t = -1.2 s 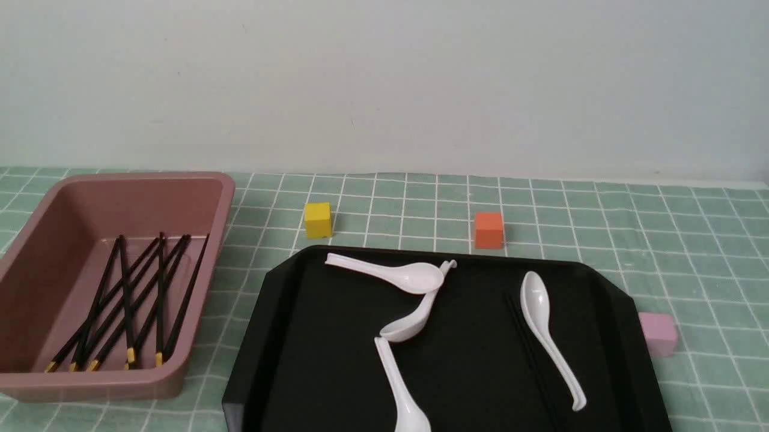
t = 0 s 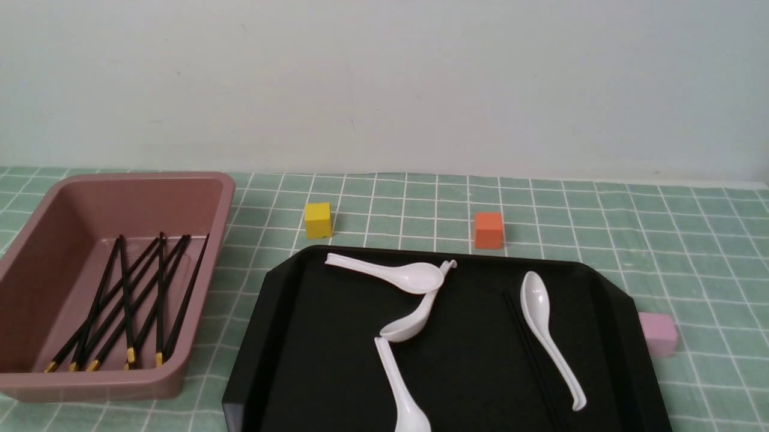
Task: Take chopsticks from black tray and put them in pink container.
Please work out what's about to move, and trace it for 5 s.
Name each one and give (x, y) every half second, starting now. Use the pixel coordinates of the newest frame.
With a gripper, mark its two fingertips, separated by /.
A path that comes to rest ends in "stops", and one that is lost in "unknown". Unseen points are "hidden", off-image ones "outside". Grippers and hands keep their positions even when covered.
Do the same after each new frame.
black chopsticks: (532, 362) (532, 362) (532, 362) (532, 362) (532, 362) (532, 362) (508, 340) (447, 284) (386, 228) (233, 225) (103, 232)
robot's right gripper: outside outside outside (634, 383)/(638, 384) outside outside outside (568, 398)/(581, 398) (432, 291)/(443, 291) (182, 274)/(193, 273) (113, 298)/(127, 294)

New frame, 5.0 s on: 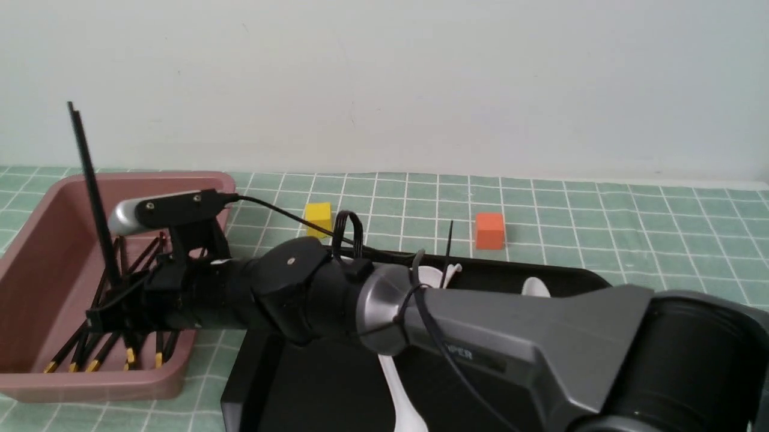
black chopsticks: (103, 232) (137, 274) (157, 300) stops
robot's right gripper: (113, 298)/(127, 294) (91, 311)/(118, 301) (288, 253)/(289, 253) (590, 164)/(591, 163) (747, 382)/(748, 380) (705, 406)/(707, 403) (705, 407)/(708, 402) (753, 412)/(759, 408) outside outside outside

